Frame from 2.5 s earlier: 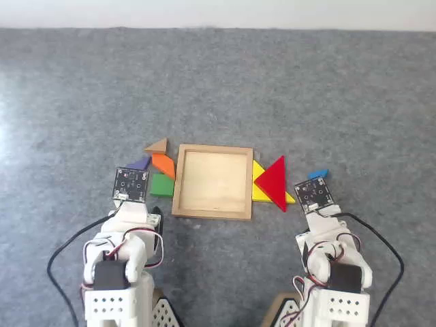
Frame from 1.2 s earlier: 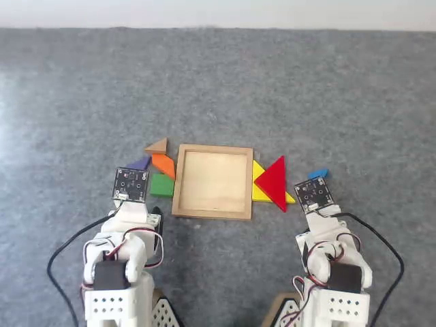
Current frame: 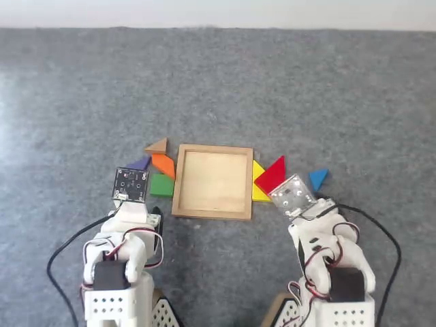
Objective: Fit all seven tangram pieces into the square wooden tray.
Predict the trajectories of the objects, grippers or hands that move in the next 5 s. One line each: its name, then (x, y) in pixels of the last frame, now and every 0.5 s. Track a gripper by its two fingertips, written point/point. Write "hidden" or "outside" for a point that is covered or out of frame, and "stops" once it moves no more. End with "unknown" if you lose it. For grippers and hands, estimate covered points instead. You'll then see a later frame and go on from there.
red triangle: (273, 183) (273, 183) (273, 183) (273, 183) (280, 185) (287, 187) (292, 189) (293, 190) (302, 196) (305, 200) (306, 198)
right gripper: (307, 222)/(311, 219) (309, 176)/(315, 174) (270, 171)/(282, 167) (258, 174)/(271, 169) (265, 178)/(280, 173) (273, 181)/(289, 177) (279, 184)/(296, 181) (279, 189)/(296, 182) (280, 198)/(301, 186) (289, 198)/(308, 185) (297, 191)/(312, 181)

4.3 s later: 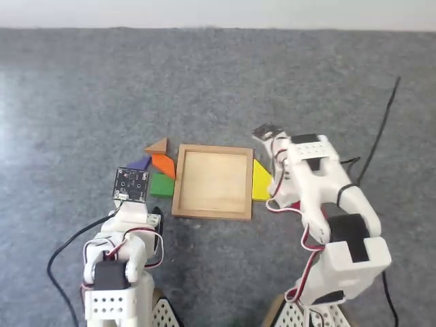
red triangle: (305, 198) (306, 203) (307, 189) (270, 182) (232, 175) (195, 168) (194, 174) (195, 179) stops
left gripper: (134, 213)/(140, 213) (134, 213)/(140, 213) (134, 213)/(140, 213) (134, 213)/(140, 213) (134, 213)/(140, 213) (134, 213)/(140, 213) (134, 213)/(140, 213) (134, 213)/(140, 213) (134, 213)/(140, 213) (130, 213)/(136, 213) (122, 213)/(128, 213)
right gripper: (283, 198)/(305, 185) (296, 197)/(312, 187) (299, 182)/(313, 173) (267, 178)/(280, 171) (234, 174)/(248, 169) (202, 170)/(215, 168) (200, 175)/(214, 173) (201, 178)/(216, 176) (207, 174)/(222, 172) (199, 178)/(211, 176) (196, 172)/(207, 170)

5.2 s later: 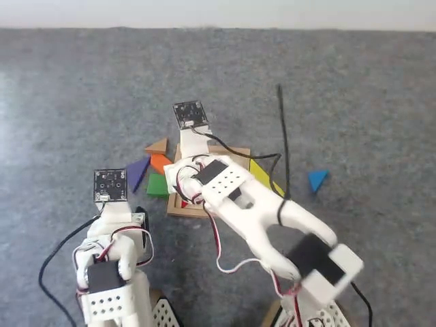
red triangle: (196, 180) (196, 180) (196, 180) (196, 180) (193, 180) (182, 180) (181, 181) (182, 181) (189, 182) stops
square wooden tray: (209, 181) (209, 181) (209, 181) (209, 181) (208, 181) (201, 182) (200, 183) (202, 182) (210, 181) stops
green square: (159, 185) (159, 185) (159, 185) (159, 185) (157, 185) (151, 186) stops
right gripper: (196, 168)/(206, 166) (238, 162)/(245, 160) (245, 178)/(253, 176) (238, 180)/(247, 177) (229, 181)/(238, 178) (217, 180)/(226, 176) (228, 176)/(237, 172) (243, 182)/(253, 178) (248, 171)/(257, 167) (257, 188)/(267, 181) (258, 195)/(270, 186)

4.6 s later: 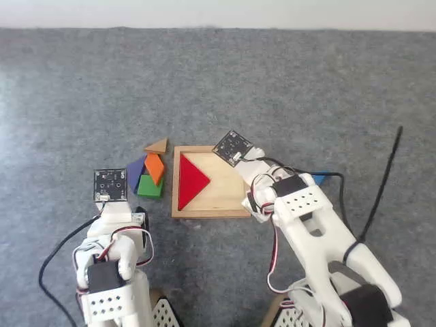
square wooden tray: (212, 181) (212, 181) (211, 181) (207, 181) (207, 181) (207, 181) (207, 181) (206, 181) stops
right gripper: (259, 193)/(269, 185) (258, 196)/(270, 186) (258, 198)/(272, 187) (253, 192)/(268, 181) (247, 190)/(263, 180) (248, 188)/(265, 178) (251, 191)/(270, 180) (250, 188)/(269, 177) (249, 188)/(268, 177) (248, 186)/(267, 175) (246, 185)/(265, 174)

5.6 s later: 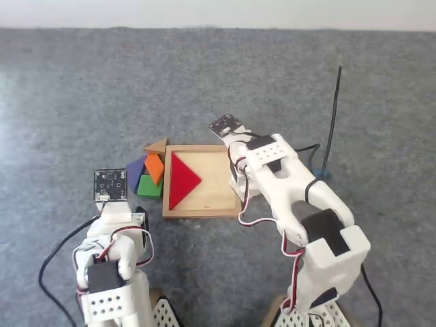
yellow triangle: hidden (268, 179) (258, 163) hidden hidden hidden hidden hidden hidden hidden (205, 157)
right gripper: (248, 186)/(262, 174) (256, 176)/(268, 167) (249, 161)/(260, 151) (218, 162)/(222, 149) (205, 168)/(206, 154) (204, 170)/(203, 156) (204, 170)/(203, 156) (206, 169)/(205, 151) (207, 168)/(206, 150) (215, 157)/(218, 140) (228, 137)/(236, 124)

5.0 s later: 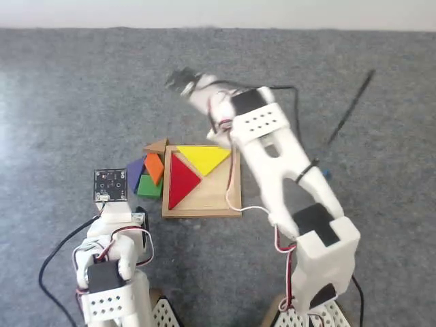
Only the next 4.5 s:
red triangle: (181, 181) (181, 181) (181, 181) (181, 181) (181, 181) (181, 181) (181, 181) (182, 181) (194, 180) (211, 175)
yellow triangle: (205, 157) (205, 157) (205, 157) (203, 161) (203, 162) (204, 163) (204, 163) (203, 163) (213, 159) (230, 155)
square wooden tray: (202, 181) (202, 181) (202, 181) (202, 181) (202, 181) (202, 181) (202, 181) (203, 181) (215, 178) (232, 173)
right gripper: (228, 137)/(236, 124) (251, 141)/(260, 136) (234, 153)/(241, 148) (220, 164)/(226, 159) (232, 165)/(239, 160) (244, 167)/(252, 163) (238, 176)/(245, 173) (239, 175)/(247, 172) (251, 169)/(259, 166) (268, 162)/(276, 161)

